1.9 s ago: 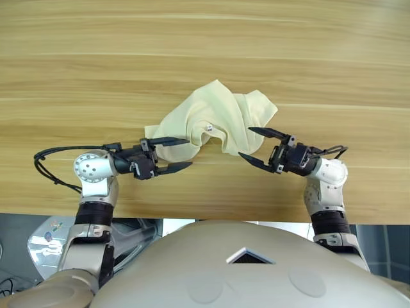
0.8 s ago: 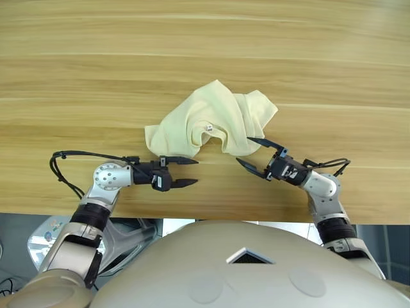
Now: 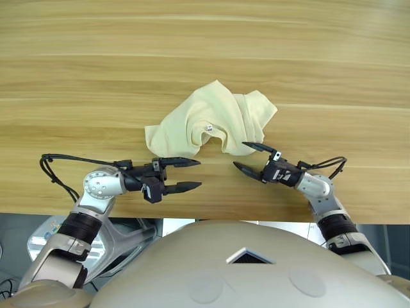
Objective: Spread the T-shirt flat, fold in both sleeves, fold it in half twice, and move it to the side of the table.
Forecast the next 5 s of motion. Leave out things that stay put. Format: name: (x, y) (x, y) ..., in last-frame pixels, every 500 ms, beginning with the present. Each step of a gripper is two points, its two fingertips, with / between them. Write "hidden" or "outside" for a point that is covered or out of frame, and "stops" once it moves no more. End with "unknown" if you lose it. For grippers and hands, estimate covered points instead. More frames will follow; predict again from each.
pale yellow T-shirt: (212, 121) (212, 121) (212, 121) (212, 119) (213, 118) (222, 117) (239, 100) (226, 140) (222, 32) (236, 53) (225, 99)
left gripper: (201, 163)/(202, 184) (188, 151)/(189, 168) (186, 145)/(187, 160) (185, 146)/(184, 155) (183, 145)/(181, 149) (168, 122)/(167, 127) (122, 68)/(121, 76) (102, 92)/(99, 100) outside (127, 55)/(129, 60) (147, 135)/(145, 139)
right gripper: (242, 142)/(233, 162) (241, 143)/(232, 161) (240, 143)/(233, 161) (239, 140)/(239, 152) (241, 138)/(245, 145) (276, 129)/(280, 138) (359, 106)/(363, 124) (348, 117)/(353, 130) outside (343, 13)/(340, 28) (285, 159)/(288, 166)

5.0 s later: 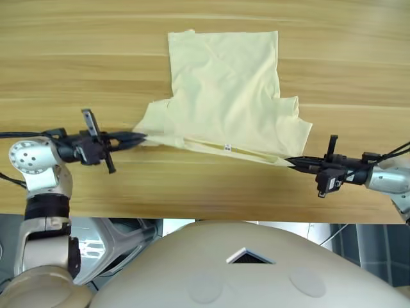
pale yellow T-shirt: (225, 99) (230, 131) (232, 134) stops
left gripper: (147, 135)/(145, 139) (166, 191)/(165, 195) (157, 170)/(156, 191) (153, 158)/(153, 170) (157, 157)/(157, 161) (154, 165)/(153, 168) (150, 162)/(149, 165) (148, 162)/(148, 166) (132, 156)/(132, 164) (137, 153)/(137, 166) (149, 151)/(147, 164)
right gripper: (285, 159)/(288, 166) (279, 195)/(284, 201) (286, 198)/(288, 207) (295, 162)/(296, 166) (299, 155)/(300, 158) (305, 152)/(306, 154) (308, 159)/(309, 162) (309, 157)/(310, 160) stops

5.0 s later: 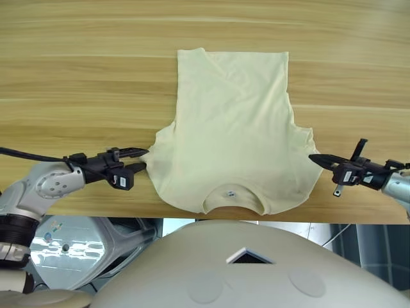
left gripper: (149, 151)/(147, 164) (156, 158)/(154, 164) (169, 158)/(167, 163) (182, 157)/(180, 162) (194, 157)/(191, 161) (203, 157)/(200, 162) (213, 156)/(208, 163) (213, 132)/(208, 153) (173, 98)/(178, 134) (167, 101)/(174, 137) (171, 101)/(177, 137)
right gripper: (308, 155)/(309, 158) (307, 157)/(309, 159) (305, 157)/(307, 159) (303, 157)/(304, 159) (301, 156)/(302, 159) (298, 156)/(299, 159) (295, 156)/(297, 158) (307, 148)/(305, 152) (349, 132)/(339, 146) (327, 159)/(321, 172) (318, 157)/(317, 169)

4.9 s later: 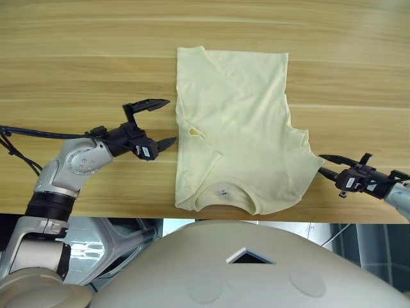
left gripper: (170, 101)/(177, 137) (171, 101)/(178, 137) (173, 102)/(179, 137) (175, 103)/(181, 138) (178, 104)/(183, 140) (180, 106)/(185, 141) (181, 107)/(186, 142) (184, 110)/(188, 144) (195, 113)/(199, 153) (158, 155)/(154, 189) (178, 168)/(171, 201)
right gripper: (318, 155)/(317, 169) (315, 164)/(318, 169) (300, 159)/(305, 165) (286, 158)/(291, 164) (275, 161)/(280, 167) (267, 160)/(272, 166) (258, 157)/(263, 164) (250, 154)/(252, 160) (250, 125)/(247, 150) (309, 163)/(307, 188) (286, 176)/(289, 201)

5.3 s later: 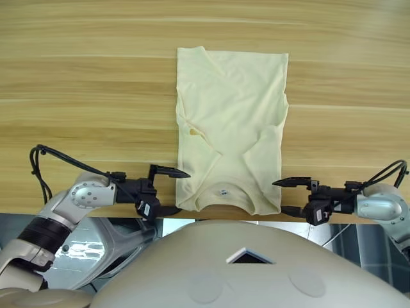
pale yellow T-shirt: (231, 129) (231, 129) (231, 129) (229, 131) (226, 135) (223, 138) (223, 126) (223, 114) (223, 104) (222, 101) (222, 99)
left gripper: (191, 176)/(182, 209) (190, 187)/(183, 208) (189, 198)/(185, 207) (186, 199)/(182, 204) (181, 193)/(178, 198) (177, 187)/(174, 193) (176, 143)/(175, 148) (175, 100)/(176, 103) (171, 67)/(175, 70) (152, 59)/(169, 63) (133, 50)/(162, 55)
right gripper: (272, 184)/(279, 209) (271, 192)/(278, 209) (270, 200)/(278, 209) (273, 196)/(282, 202) (279, 183)/(290, 192) (286, 171)/(297, 182) (280, 134)/(286, 142) (274, 97)/(275, 103) (271, 68)/(267, 74) (283, 60)/(271, 68) (296, 53)/(275, 63)

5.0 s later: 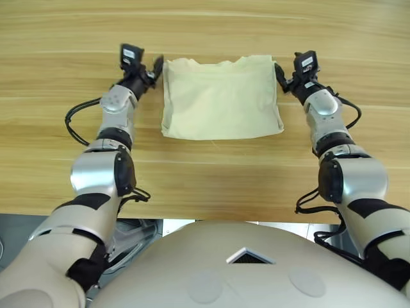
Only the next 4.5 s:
pale yellow T-shirt: (222, 99) (224, 102) (235, 119) (233, 140) (230, 130) (227, 120) (224, 119) stops
left gripper: (133, 50)/(162, 55) (134, 11)/(159, 17) (180, 56)/(197, 80) (179, 53)/(197, 76) (181, 53)/(199, 77) (182, 53)/(200, 77) (183, 55)/(201, 79) (182, 84)/(193, 111) (175, 134)/(174, 161) (178, 157)/(173, 179)
right gripper: (296, 53)/(275, 63) (308, 51)/(276, 77) (296, 105)/(277, 143) (279, 147)/(265, 193) (267, 125)/(246, 162) (255, 103)/(228, 130) (242, 99)/(212, 123) (275, 91)/(244, 123) (309, 103)/(289, 141) (283, 153)/(279, 185)

